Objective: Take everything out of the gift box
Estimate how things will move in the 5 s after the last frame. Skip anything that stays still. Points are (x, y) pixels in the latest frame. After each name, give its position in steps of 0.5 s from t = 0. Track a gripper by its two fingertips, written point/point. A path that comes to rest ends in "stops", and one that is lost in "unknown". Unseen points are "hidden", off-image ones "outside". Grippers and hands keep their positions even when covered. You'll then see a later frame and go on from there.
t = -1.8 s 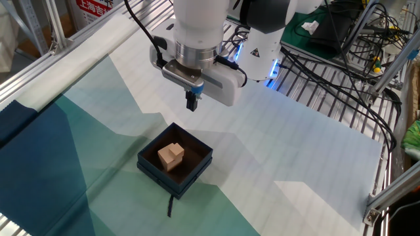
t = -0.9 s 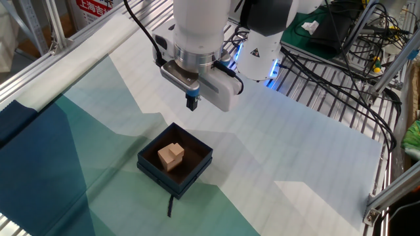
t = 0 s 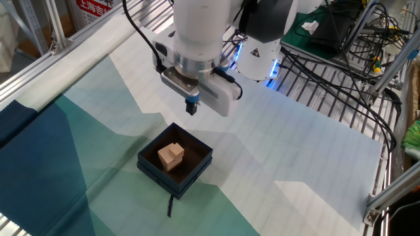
gripper: (192, 113)/(192, 113) (186, 122)/(186, 122) (184, 126)/(184, 126) (182, 130)/(182, 130) (181, 131)/(181, 131) (181, 131)/(181, 131) (181, 131)/(181, 131) (181, 132)/(181, 132) (182, 138)/(182, 138) (182, 142)/(182, 142) (182, 143)/(182, 143)

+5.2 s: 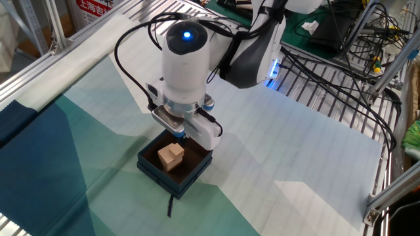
gripper: (182, 143)/(182, 143) (180, 147)/(180, 147) (179, 149)/(179, 149) (179, 149)/(179, 149) (179, 149)/(179, 149) (179, 149)/(179, 149) (179, 149)/(179, 149) (179, 149)/(179, 149) (168, 142)/(190, 160) stops

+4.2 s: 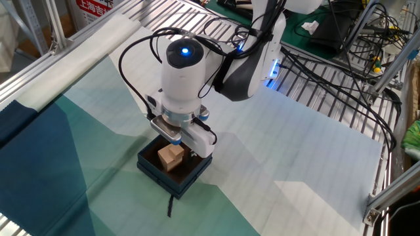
small wooden cube: (177, 151) (177, 151) (177, 151) (177, 151) (176, 150) (176, 150) (180, 149) (186, 147) (196, 147) (204, 148) (210, 150)
gripper: (168, 143)/(189, 161) (168, 144)/(189, 162) (168, 144)/(190, 162) (168, 144)/(190, 162) (168, 144)/(190, 162) (168, 144)/(190, 162) (179, 148)/(185, 154) (184, 144)/(191, 150) (194, 143)/(200, 149) (204, 143)/(210, 150) (211, 147)/(217, 154)

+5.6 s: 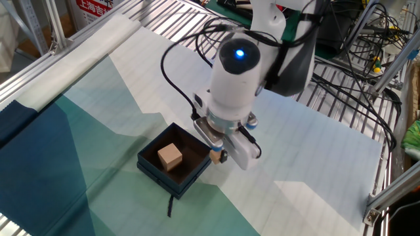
small wooden cube: (216, 156) (217, 163) (214, 166) (214, 167) (213, 170) (211, 172) stops
gripper: (216, 152)/(222, 159) (217, 158)/(223, 166) (214, 164)/(220, 171) (214, 164)/(220, 171) (214, 164)/(220, 171) (214, 163)/(220, 171) (214, 163)/(220, 171) (209, 156)/(226, 179) (211, 151)/(228, 175) (213, 145)/(231, 169) (212, 142)/(231, 166)

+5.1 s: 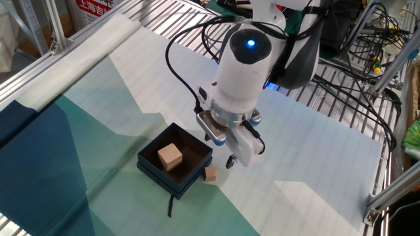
gripper: (210, 142)/(229, 166) (209, 142)/(228, 165) (188, 136)/(208, 158) (169, 133)/(191, 153) (165, 133)/(187, 153) (166, 133)/(188, 152) (167, 135)/(188, 154) (168, 139)/(187, 159) stops

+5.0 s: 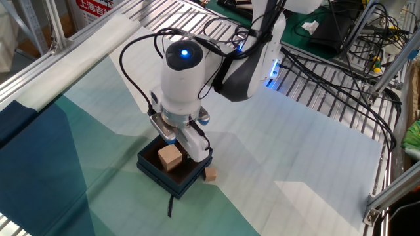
large wooden cube: (170, 157) (170, 157) (170, 157) (170, 157) (171, 159) (171, 159) (173, 158) (174, 158) (175, 157) (178, 155) (180, 154)
gripper: (170, 140)/(187, 161) (167, 146)/(184, 166) (167, 146)/(183, 167) (167, 148)/(183, 168) (167, 148)/(183, 168) (167, 148)/(183, 168) (170, 154)/(179, 164) (172, 152)/(181, 163) (173, 151)/(182, 162) (176, 149)/(185, 160) (178, 148)/(187, 159)

